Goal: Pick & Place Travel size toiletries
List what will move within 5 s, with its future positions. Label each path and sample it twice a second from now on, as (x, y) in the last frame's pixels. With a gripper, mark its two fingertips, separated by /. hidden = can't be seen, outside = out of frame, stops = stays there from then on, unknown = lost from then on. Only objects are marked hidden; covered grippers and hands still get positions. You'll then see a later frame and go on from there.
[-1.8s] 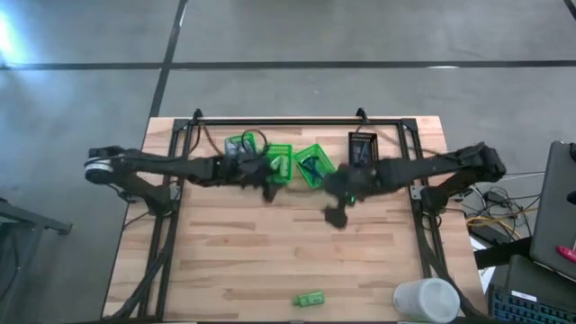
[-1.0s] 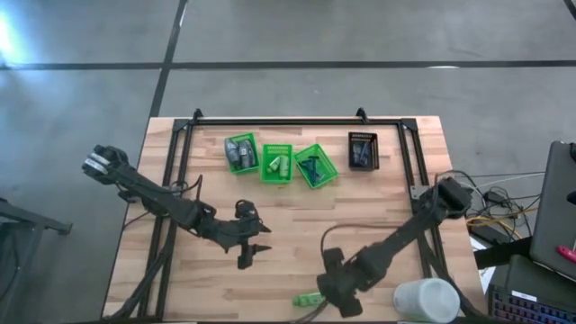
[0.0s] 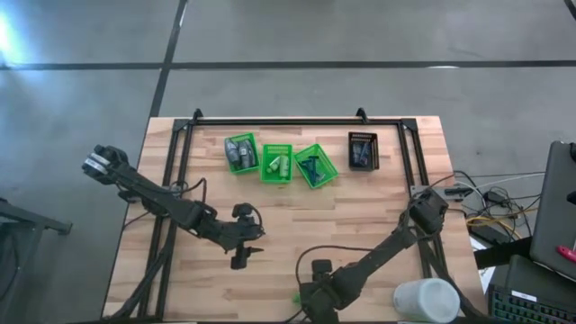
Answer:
small green bottle: (309, 298) (300, 277) (291, 254) (288, 246) (287, 246) (286, 239) (277, 197) (274, 180) (274, 172) (273, 165) (273, 165)
robot's left gripper: (265, 234)/(264, 250) (268, 242)/(265, 259) (274, 236)/(270, 251) (282, 236)/(278, 250) (290, 239)/(288, 249) (288, 236)/(286, 242) (275, 197)/(278, 203) (269, 158)/(274, 160) (267, 155)/(274, 158) (270, 157)/(281, 162) (269, 168)/(277, 179)
robot's right gripper: (316, 303)/(315, 290) (307, 285)/(307, 276) (299, 260)/(299, 252) (294, 254)/(294, 245) (293, 254)/(293, 245) (293, 253)/(293, 241) (311, 203)/(321, 185) (328, 172)/(345, 158) (331, 173)/(345, 160) (332, 176)/(348, 161) (335, 193)/(346, 174)

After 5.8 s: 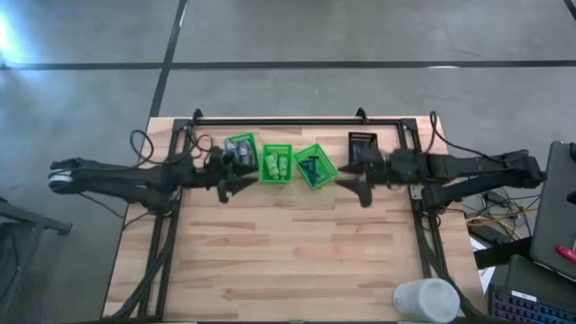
robot's left gripper: (259, 170)/(258, 180) (234, 106)/(235, 115) (211, 106)/(210, 120) (198, 98)/(201, 110) (194, 97)/(197, 110) (194, 103)/(198, 115) (194, 132)/(198, 147) (204, 142)/(208, 154) (206, 146)/(209, 156) (211, 151)/(212, 159) (200, 136)/(206, 144)
robot's right gripper: (335, 182)/(338, 172) (321, 144)/(325, 137) (328, 115)/(333, 108) (339, 103)/(344, 98) (341, 102)/(344, 98) (342, 105)/(343, 103) (342, 107)/(343, 106) (341, 108)/(344, 105) (341, 109)/(345, 104) (340, 111)/(346, 106) (340, 115)/(347, 108)

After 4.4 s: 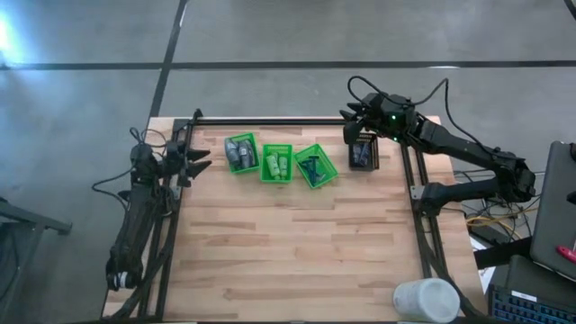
robot's left gripper: (211, 153)/(213, 160) (207, 146)/(210, 155) (149, 124)/(165, 126) (169, 123)/(183, 128) (168, 123)/(182, 128) (164, 124)/(177, 124) stops
robot's right gripper: (340, 111)/(346, 106) (340, 114)/(347, 107) (340, 115)/(348, 108) (339, 116)/(348, 107) (338, 116)/(349, 107) (337, 117)/(350, 106) (337, 117)/(350, 106) (338, 114)/(349, 104) (366, 105)/(375, 94) (436, 90)/(451, 84) (443, 104)/(460, 102)

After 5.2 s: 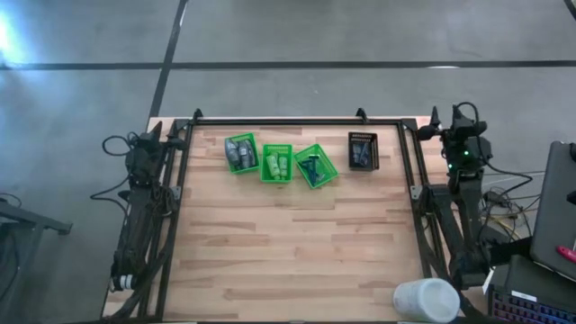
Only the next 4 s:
robot's right gripper: (436, 107)/(453, 105) (423, 113)/(442, 111) (415, 119)/(436, 117) (417, 119)/(434, 117) stops

